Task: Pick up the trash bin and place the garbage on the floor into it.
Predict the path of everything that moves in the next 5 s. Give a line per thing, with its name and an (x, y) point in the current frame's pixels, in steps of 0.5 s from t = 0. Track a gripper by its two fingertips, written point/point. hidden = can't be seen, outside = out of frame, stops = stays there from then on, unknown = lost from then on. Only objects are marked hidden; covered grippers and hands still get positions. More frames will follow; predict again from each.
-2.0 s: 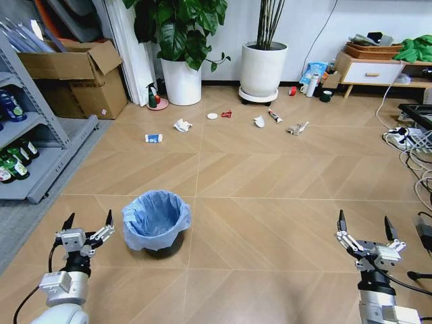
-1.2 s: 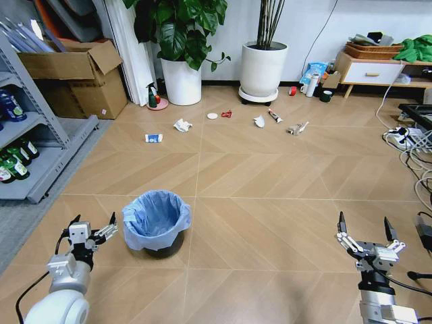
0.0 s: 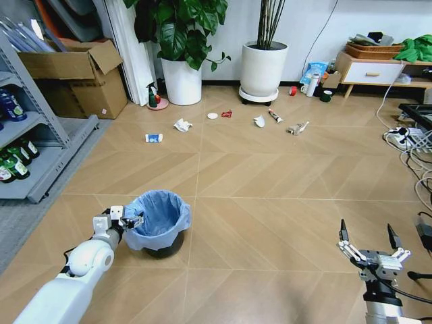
trash bin with blue liner: (157, 223) (156, 223) (159, 224) (138, 220) (117, 216) (123, 221) (124, 223) (125, 222) (127, 222) stops
crushed blue and white paper cup: (154, 138) (154, 138) (154, 138) (154, 138) (154, 139) (153, 141) (152, 146) (154, 151) (160, 159) (166, 166) (174, 182)
crumpled white paper: (183, 126) (183, 126) (183, 126) (183, 126) (183, 126) (182, 128) (183, 132) (185, 137) (191, 143) (198, 149) (208, 162)
round white lid: (212, 116) (212, 116) (212, 116) (212, 116) (212, 116) (212, 118) (214, 121) (216, 125) (223, 130) (230, 136) (242, 146)
robot's left gripper: (120, 214)/(142, 213) (129, 214)/(140, 214) (134, 217)/(135, 217) (110, 212)/(110, 212) (83, 213)/(83, 213) (91, 218)/(91, 218) (93, 220)/(94, 220) (94, 220)/(95, 220) stops
robot's right gripper: (385, 226)/(345, 222) (386, 224)/(345, 221) (384, 224)/(344, 221) (380, 229)/(341, 226) (368, 234)/(332, 234) (368, 233)/(331, 232) (369, 231)/(333, 230) stops

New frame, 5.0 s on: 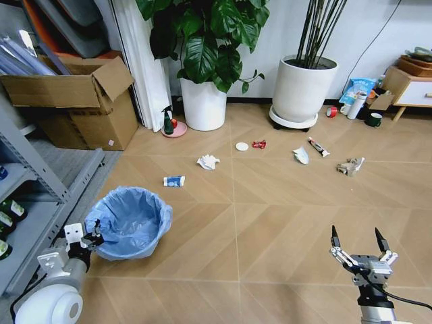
trash bin with blue liner: (129, 223) (129, 223) (129, 224) (130, 224) (130, 224) (131, 224) (139, 223) (143, 230) (140, 233) stops
crushed blue and white paper cup: (174, 182) (180, 190) (189, 209) (199, 232) (208, 263) (212, 284) stops
crumpled white paper: (208, 162) (215, 169) (225, 185) (237, 203) (249, 228) (255, 244) stops
round white lid: (242, 146) (248, 153) (260, 165) (274, 180) (288, 199) (296, 212) stops
robot's left gripper: (98, 221)/(98, 221) (98, 221)/(99, 221) (99, 222)/(99, 222) (99, 222)/(99, 222) (99, 222)/(99, 222) (100, 222)/(101, 222) (109, 217)/(110, 217) (111, 223)/(111, 223) (110, 226)/(110, 226) stops
robot's right gripper: (372, 230)/(335, 229) (373, 229)/(336, 228) (372, 229)/(336, 228) (373, 228)/(336, 227) (373, 228)/(335, 227) (370, 227)/(334, 227) (332, 227)/(306, 234) (269, 251)/(262, 273) (237, 263)/(235, 287) (210, 259)/(209, 283) (214, 270)/(215, 295)

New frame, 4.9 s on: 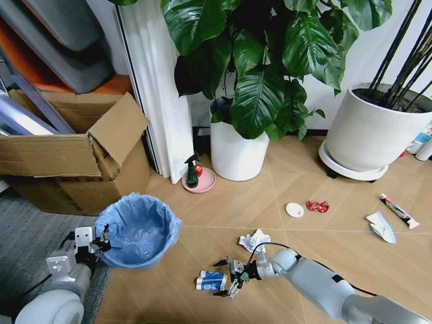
trash bin with blue liner: (138, 231) (138, 232) (138, 232) (150, 230) (161, 228) (173, 226) (171, 226) (168, 226) (165, 225) (162, 223) (160, 223)
crushed blue and white paper cup: (211, 281) (211, 281) (212, 280) (205, 250) (198, 220) (191, 190) (178, 220) (168, 245) (165, 244) stops
robot's left gripper: (107, 225)/(107, 225) (107, 226)/(108, 226) (108, 226)/(108, 226) (114, 223)/(115, 223) (141, 217)/(142, 217) (145, 215)/(145, 215) (141, 216)/(141, 216) (140, 216)/(141, 216) (134, 212)/(134, 212) stops
robot's right gripper: (213, 269)/(215, 294) (207, 279)/(208, 294) (209, 279)/(209, 279) (218, 218)/(218, 218) (224, 178)/(224, 178) (190, 185)/(190, 185) (172, 199)/(172, 200) (178, 196)/(172, 210) (252, 198)/(239, 214) (279, 239)/(267, 254) (261, 240)/(250, 256)

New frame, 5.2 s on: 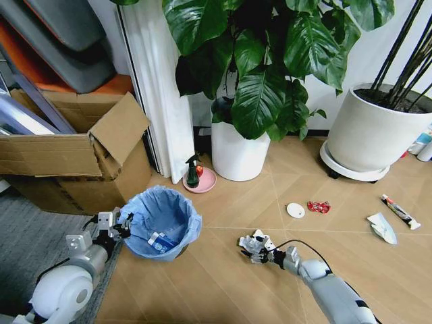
crumpled white paper: (254, 242) (254, 242) (261, 238) (208, 216) (164, 200) (157, 211) (162, 229) (168, 233) (167, 231) (169, 231) (172, 233)
robot's right gripper: (252, 238)/(243, 252) (247, 239)/(244, 243) (252, 237)/(252, 238) (221, 181)/(221, 181) (153, 203)/(153, 203) (152, 207)/(151, 213) (158, 206)/(157, 228) (196, 177)/(187, 198) (282, 185)/(263, 192) (309, 213)/(289, 218) (308, 218)/(288, 222)

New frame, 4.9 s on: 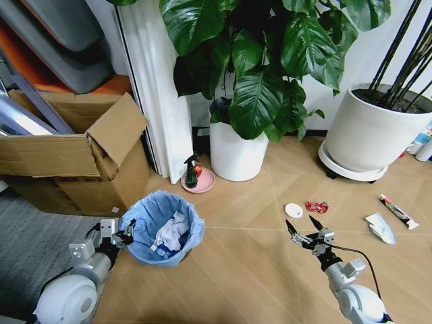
trash bin with blue liner: (163, 228) (165, 231) (165, 232) (165, 232) (165, 233) (165, 233) (164, 240) (161, 241) (160, 240) stops
crushed blue and white paper cup: (165, 248) (167, 251) (167, 252) (167, 253) (167, 253) (167, 254) (165, 260) (161, 261) (161, 260) (158, 260) (157, 260)
crumpled white paper: (171, 232) (173, 235) (173, 236) (173, 236) (173, 236) (173, 237) (172, 243) (168, 244) (167, 243) stops
round white lid: (294, 211) (275, 216) (261, 232) (258, 242) (255, 252) stops
robot's left gripper: (135, 220)/(135, 220) (136, 223)/(137, 223) (136, 224)/(136, 224) (136, 223)/(136, 223) (136, 224)/(137, 224) (137, 225)/(137, 225) (136, 231)/(136, 231) (133, 229)/(134, 229) stops
robot's right gripper: (308, 217)/(288, 221) (308, 221)/(288, 226) (307, 220)/(287, 226) (306, 219)/(287, 225) (306, 219)/(286, 226) (302, 220)/(283, 227) (288, 230)/(271, 242) (276, 250)/(266, 269) (275, 247)/(268, 268) (266, 249)/(259, 271) (263, 258)/(260, 281)

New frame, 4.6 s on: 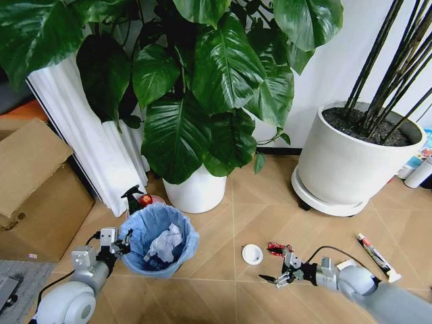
trash bin with blue liner: (159, 240) (157, 240) (157, 239) (157, 239) (157, 238) (161, 240) (169, 243) (174, 245) (173, 245) (171, 243) (171, 240)
crushed blue and white paper cup: (158, 260) (157, 259) (156, 259) (156, 259) (156, 258) (160, 260) (167, 262) (171, 264) (169, 265) (168, 262) (169, 260)
crumpled white paper: (165, 244) (164, 243) (163, 242) (163, 242) (163, 241) (168, 243) (175, 247) (179, 249) (178, 249) (177, 246) (177, 243)
round white lid: (252, 254) (252, 254) (252, 255) (252, 255) (251, 256) (233, 245) (203, 226) (182, 221) (172, 235) (169, 234) (169, 231)
robot's left gripper: (132, 230)/(132, 230) (131, 230)/(132, 230) (129, 229)/(129, 229) (128, 229)/(129, 229) (128, 228)/(129, 228) (134, 229)/(134, 229) (151, 231)/(151, 231) (148, 229)/(148, 229) (147, 230)/(148, 230) (145, 226)/(146, 226) (145, 225)/(145, 225)
robot's right gripper: (265, 251)/(259, 274) (261, 257)/(259, 279) (254, 259)/(252, 278) (246, 258)/(244, 270) (248, 264)/(247, 267) (245, 248)/(245, 248) (210, 216)/(210, 216) (183, 227)/(183, 227) (184, 222)/(182, 233) (226, 192)/(218, 210) (262, 218)/(253, 233)

